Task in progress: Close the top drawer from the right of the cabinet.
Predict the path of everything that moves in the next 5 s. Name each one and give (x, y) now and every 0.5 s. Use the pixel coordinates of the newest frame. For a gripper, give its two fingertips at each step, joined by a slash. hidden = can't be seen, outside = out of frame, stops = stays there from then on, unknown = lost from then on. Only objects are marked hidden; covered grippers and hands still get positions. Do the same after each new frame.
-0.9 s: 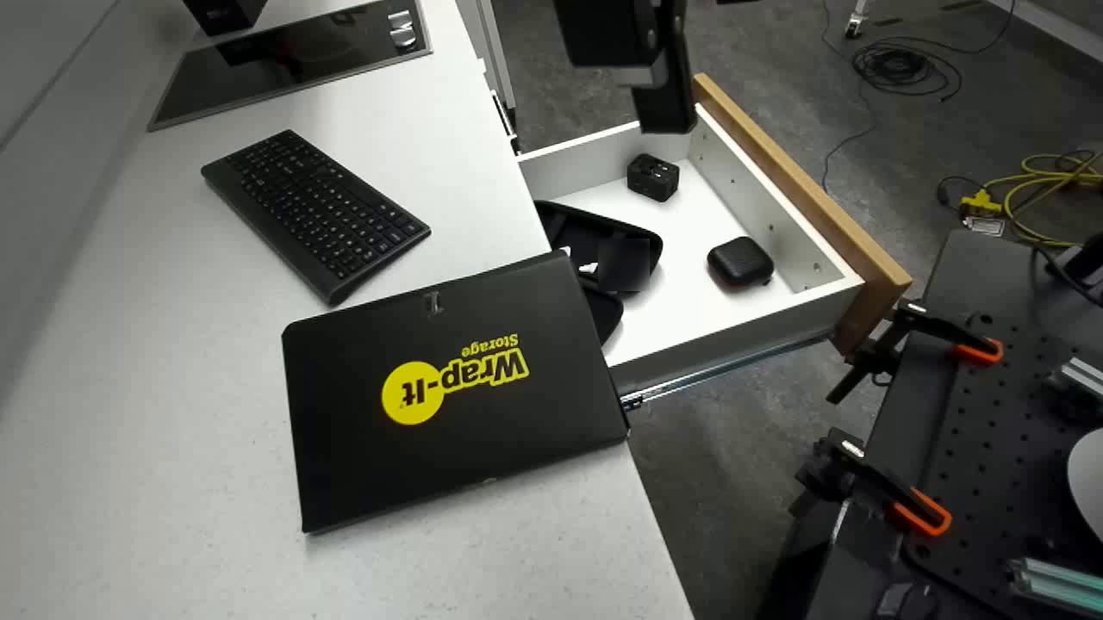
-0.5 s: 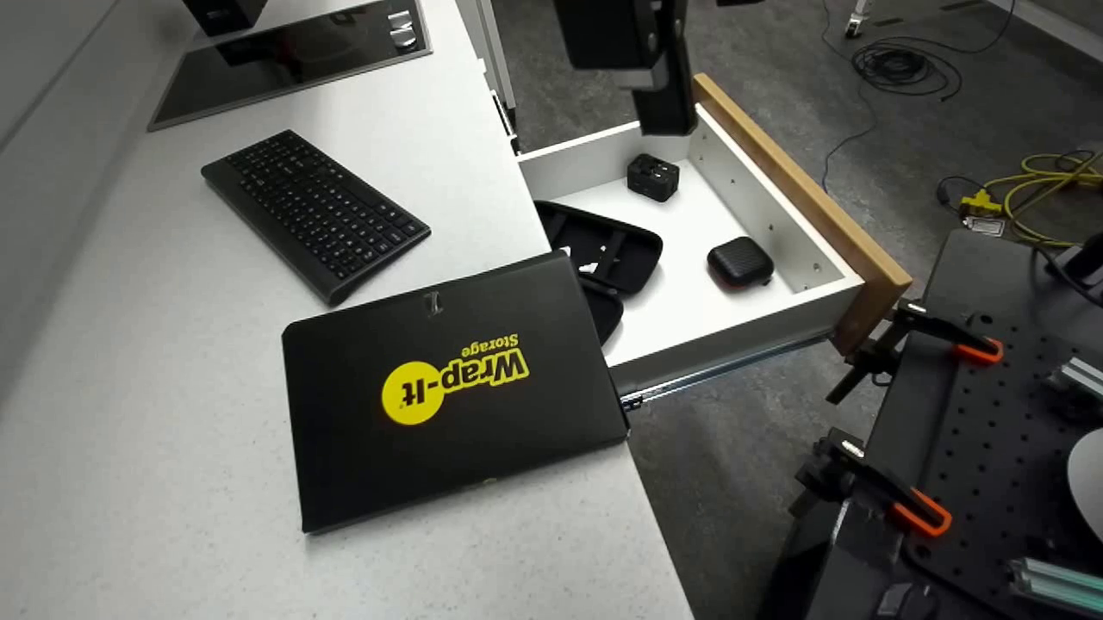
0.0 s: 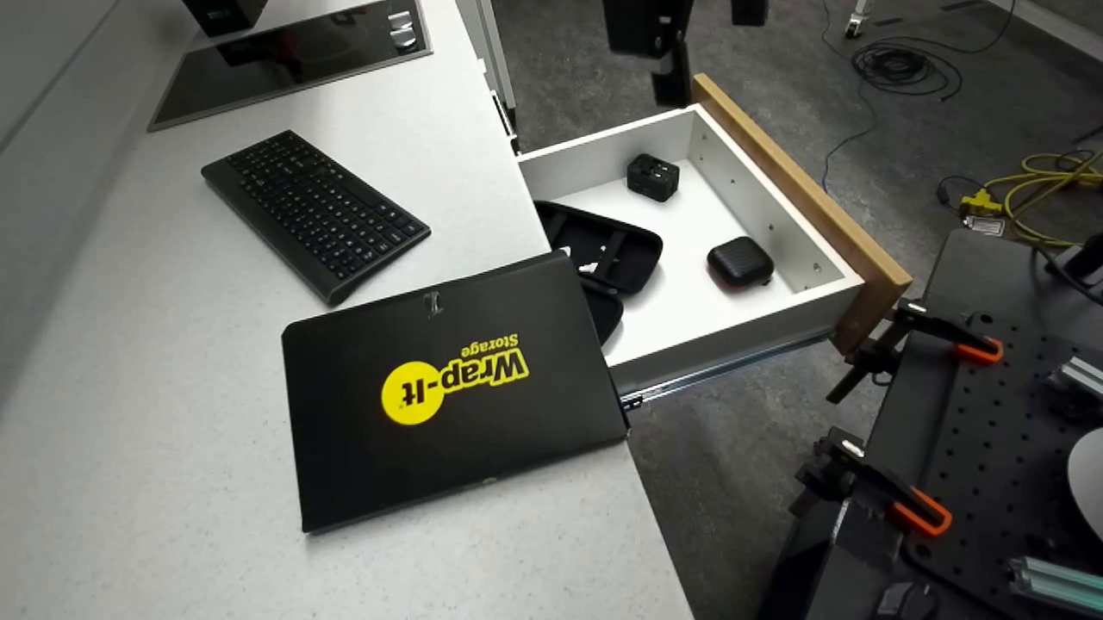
white drawer with wooden front: (695, 248) (695, 248) (695, 248) (695, 248) (695, 248) (663, 257) (620, 270) (578, 284) (571, 287) (569, 288) hidden
black robot gripper: (674, 102)/(750, 22) (710, 97)/(787, 30) (747, 92)/(824, 38) (782, 90)/(859, 48) (794, 124)/(869, 90) (756, 149)/(827, 124) (699, 171)/(766, 155) (681, 187)/(743, 165) (672, 194)/(731, 177) (634, 213)/(692, 206) (590, 232)/(646, 225)

